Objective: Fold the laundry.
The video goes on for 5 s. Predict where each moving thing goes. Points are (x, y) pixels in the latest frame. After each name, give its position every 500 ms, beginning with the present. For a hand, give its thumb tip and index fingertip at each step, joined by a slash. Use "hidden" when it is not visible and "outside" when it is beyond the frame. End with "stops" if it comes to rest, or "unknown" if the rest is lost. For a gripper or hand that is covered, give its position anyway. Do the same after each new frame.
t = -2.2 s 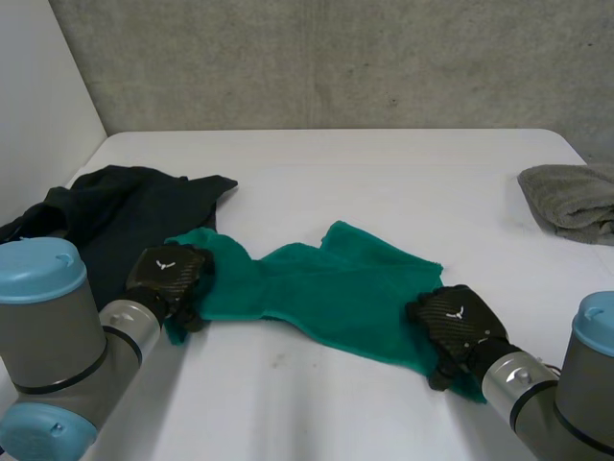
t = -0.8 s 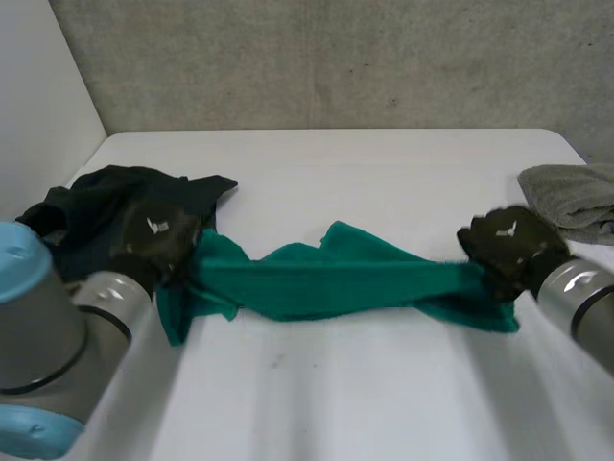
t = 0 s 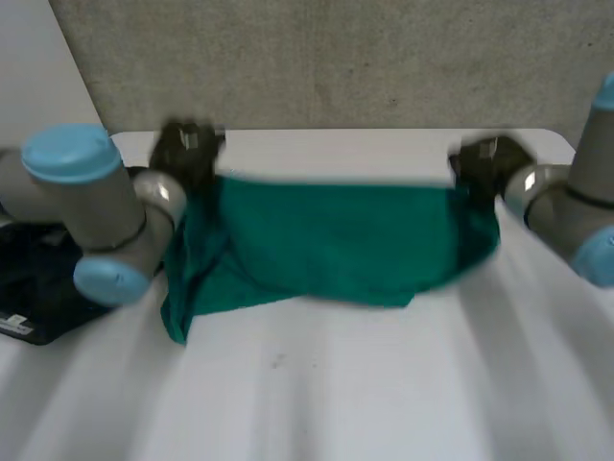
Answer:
green towel: (326, 245) (283, 156) (317, 243) (319, 245) (322, 247) (339, 255) (356, 264) (368, 270) (361, 266) (353, 262) (379, 267)
left robot hand: (208, 184)/(220, 154) (184, 150)/(197, 108) (202, 306)/(216, 255) (167, 315)/(177, 245) (177, 313)/(182, 268) (193, 279)/(201, 240) (210, 246)/(219, 212) (220, 223)/(233, 190) (207, 243)/(225, 193) (193, 263)/(218, 196) (213, 271)/(239, 194)
right robot hand: (478, 204)/(455, 171) (477, 144)/(454, 101) (489, 309)/(459, 263) (506, 308)/(479, 260) (504, 307)/(478, 260) (503, 280)/(478, 239) (502, 254)/(478, 218) (503, 237)/(480, 204) (513, 261)/(492, 222) (523, 285)/(504, 241) outside

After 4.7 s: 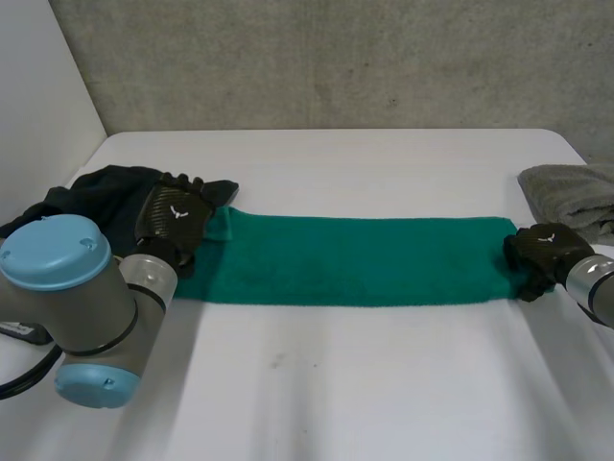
green towel: (350, 260) (398, 271) (436, 280) (432, 276) (408, 272) (331, 269) (333, 271) (335, 273) (336, 275) (368, 289) (370, 299)
left robot hand: (188, 271)/(215, 197) (229, 271)/(255, 192) (263, 266)/(286, 186) (261, 250)/(274, 178) (223, 255)/(239, 173) (182, 247)/(193, 160) (204, 258)/(219, 177) (227, 270)/(245, 193) (244, 279)/(264, 205) (238, 275)/(259, 192) (250, 262)/(268, 172)
right robot hand: (527, 295)/(508, 248) outside outside outside outside (287, 244)/(260, 208) (342, 271)/(315, 231) (397, 299)/(370, 253) (440, 322)/(413, 271) (466, 298)/(437, 255) (425, 296)/(391, 231)

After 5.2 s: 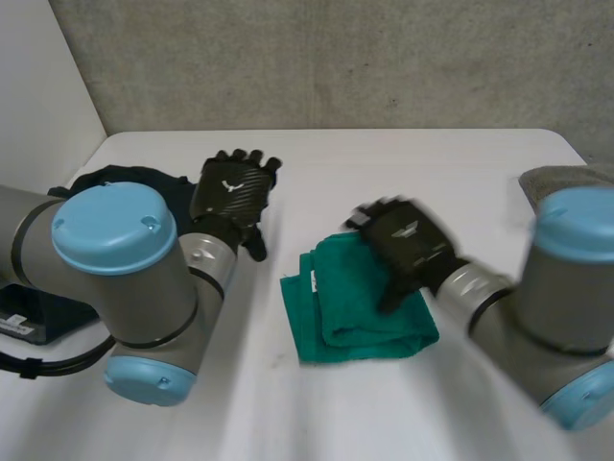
green towel: (357, 300) (353, 301) (350, 303) (349, 301) (345, 296) (363, 259) (363, 259) (355, 247) (417, 230) (497, 169) (556, 94)
left robot hand: (260, 255)/(275, 163) (277, 309)/(293, 223) (296, 335)/(320, 251) (321, 276)/(372, 178) (327, 279)/(384, 181) (326, 276)/(382, 177) (327, 277)/(381, 178) (315, 278)/(367, 179) (314, 277)/(365, 179) (318, 257)/(368, 153) (324, 233)/(373, 119)
right robot hand: (386, 306)/(349, 224) (390, 322)/(361, 247) (393, 339)/(367, 265) (387, 351)/(352, 265) (374, 345)/(346, 273) (418, 283)/(390, 228) (413, 301)/(385, 239) (405, 268)/(379, 219) (463, 241)/(438, 197) (545, 180)/(524, 139) (597, 71)/(584, 29)

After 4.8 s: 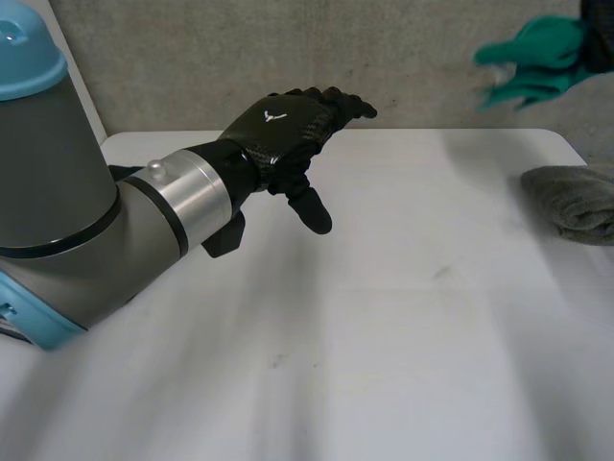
green towel: (547, 62) (571, 142) (584, 191) stops
dark shorts: (101, 245) (101, 245) (101, 245) (101, 245) (101, 245) (101, 245) (101, 245) (120, 237) (232, 259) (286, 271) (286, 271)
left robot hand: (323, 229)/(373, 113) (324, 241)/(374, 128) (322, 246)/(372, 134) (242, 212)/(282, 117) (125, 188)/(150, 134) (149, 219)/(175, 171) (104, 215)/(123, 162) (139, 170)/(144, 125) (250, 195)/(268, 116) (237, 235)/(255, 141) (199, 251)/(211, 160)
right robot hand: (597, 71)/(584, 29) outside outside outside (445, 271)/(414, 188) (454, 306)/(420, 224) (469, 304)/(437, 222) (470, 310)/(439, 228) (483, 299)/(455, 218) (447, 316)/(421, 239) (421, 313)/(398, 253)

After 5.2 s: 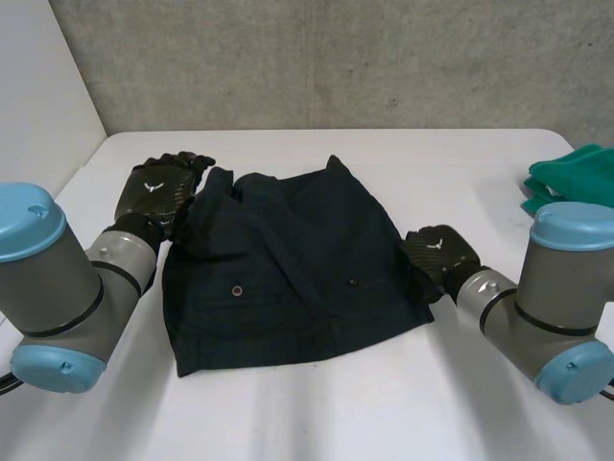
dark shorts: (286, 271) (286, 271) (286, 271) (285, 269) (285, 267) (287, 266) (301, 264) (308, 265) (334, 261) (364, 255) (395, 250)
left robot hand: (199, 252)/(211, 161) (198, 253)/(210, 164) (197, 255)/(208, 166) (197, 255)/(208, 167) (197, 255)/(208, 168) (195, 252)/(205, 164) (188, 233)/(197, 143) (184, 228)/(206, 152) (210, 225)/(233, 164) (242, 222)/(263, 174) (275, 219)/(294, 184)
right robot hand: (422, 301)/(401, 250) (421, 304)/(396, 253) (419, 307)/(391, 255) (412, 305)/(386, 251) (405, 303)/(381, 246) (402, 298)/(380, 239) (416, 283)/(392, 226) (372, 310)/(350, 260) (361, 311)/(347, 259) (362, 302)/(357, 246) (363, 293)/(366, 233)

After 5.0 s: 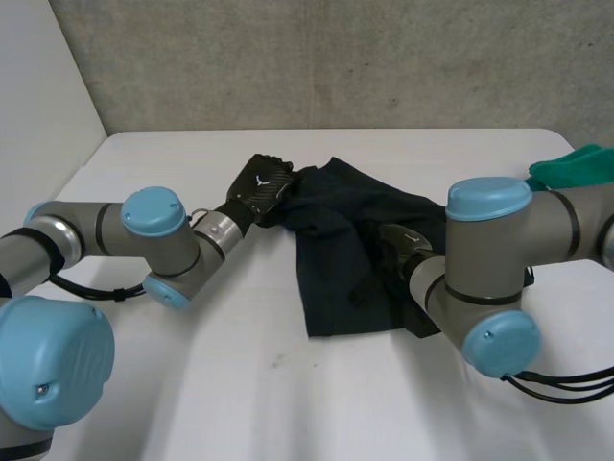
dark shorts: (395, 250) (368, 225) (364, 261) (353, 256) (317, 201) (281, 146) (301, 220) (321, 283) stops
left robot hand: (275, 219)/(294, 184) (256, 147)/(274, 113) (250, 169)/(274, 139) (247, 185)/(271, 149) outside outside outside (236, 194)/(251, 107) (201, 325)/(223, 255) (189, 380)/(207, 325) (194, 397)/(212, 345)
right robot hand: (363, 293)/(366, 233) (379, 195)/(370, 154) (405, 234)/(380, 186) (396, 346)/(379, 279) outside outside outside (421, 211)/(400, 136) (436, 331)/(403, 273) (444, 344)/(414, 292) (452, 344)/(421, 287)

